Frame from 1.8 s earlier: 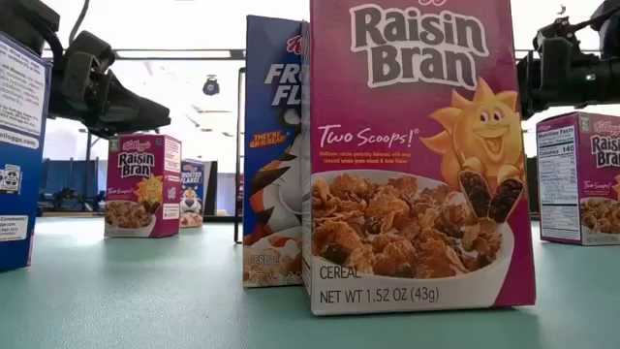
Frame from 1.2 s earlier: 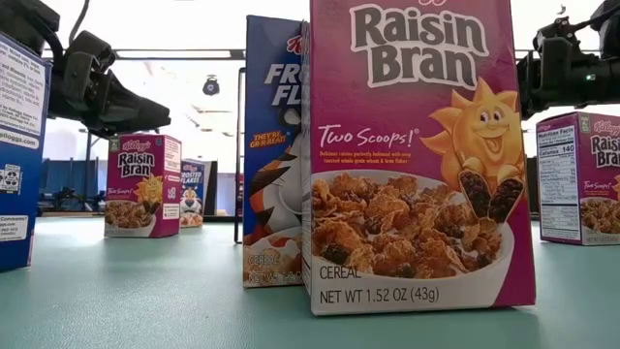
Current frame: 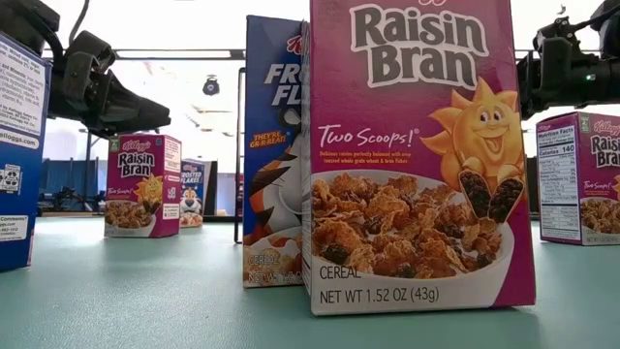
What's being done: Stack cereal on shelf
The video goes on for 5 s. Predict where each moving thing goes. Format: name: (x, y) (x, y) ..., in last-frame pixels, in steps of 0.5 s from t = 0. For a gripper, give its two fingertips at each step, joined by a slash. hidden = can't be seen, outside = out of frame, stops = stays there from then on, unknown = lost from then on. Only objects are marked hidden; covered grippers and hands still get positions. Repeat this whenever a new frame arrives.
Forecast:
right gripper: (467, 116)/(469, 111) (467, 116)/(469, 111) (470, 123)/(478, 119) (474, 131)/(490, 130) (479, 139)/(501, 141) (466, 125)/(498, 128) (445, 113)/(487, 118) (430, 109)/(479, 112) (419, 109)/(471, 111) (412, 116)/(462, 117) (407, 121)/(455, 121)

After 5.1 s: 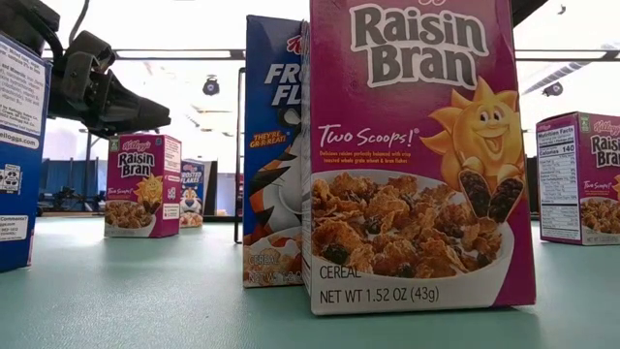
right gripper: (407, 121)/(455, 121) (404, 100)/(449, 100) (398, 79)/(442, 79) (387, 68)/(432, 68) (373, 78)/(421, 78) (363, 97)/(412, 97) (363, 102)/(412, 102) (363, 102)/(412, 102) (357, 102)/(418, 102) (357, 96)/(426, 96) (366, 82)/(436, 82)

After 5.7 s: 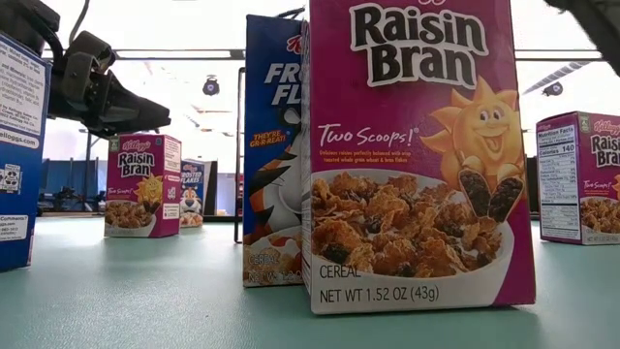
right gripper: (378, 63)/(450, 63) (468, 70)/(525, 50) (559, 78)/(599, 37) outside outside outside outside outside (519, 53)/(514, 47) (455, 61)/(457, 55) (415, 63)/(428, 58)

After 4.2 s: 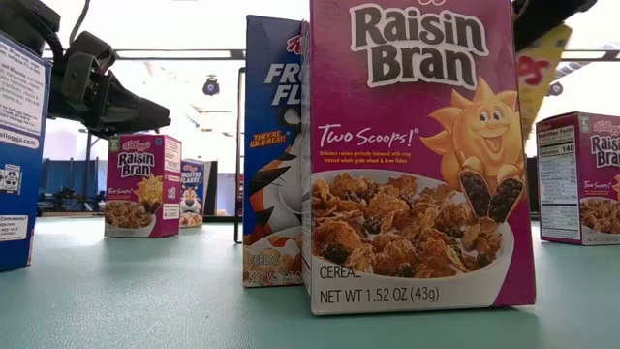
right gripper: (499, 58)/(495, 51) (426, 63)/(432, 57) (408, 63)/(425, 59) (393, 63)/(419, 60) (384, 69)/(415, 66) (378, 86)/(412, 84) (375, 92)/(416, 90) (371, 92)/(423, 90) (368, 82)/(426, 80) (383, 63)/(446, 60) (431, 78)/(489, 68)

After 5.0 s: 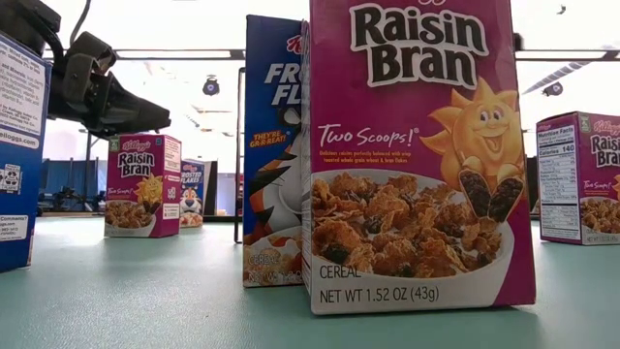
purple Raisin Bran box: (592, 178) (592, 178) (601, 177) (596, 177) (594, 178) (586, 179) (567, 179) (525, 174) (518, 166) hidden hidden
right gripper: (431, 78)/(489, 68) (494, 124)/(537, 124) (541, 134)/(579, 124) (541, 125)/(598, 105) (544, 132)/(615, 121) (550, 140)/(595, 138) (546, 146)/(559, 150) (502, 143)/(508, 147) (471, 120)/(479, 124) (417, 91)/(431, 93) (385, 80)/(406, 80)

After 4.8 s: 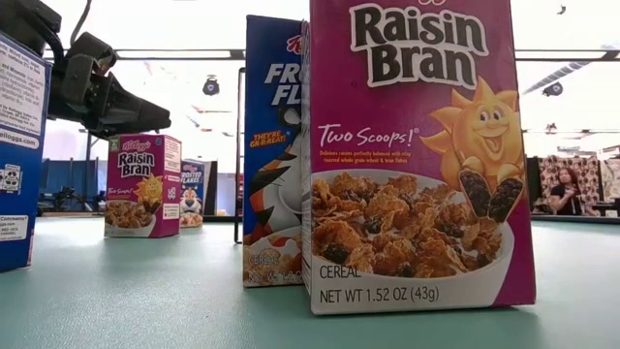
right gripper: (392, 78)/(412, 78) (373, 83)/(398, 83) (358, 88)/(388, 88) (355, 93)/(393, 93) (351, 98)/(398, 98) (351, 97)/(405, 97) (362, 75)/(421, 75) (373, 53)/(436, 53) outside outside outside

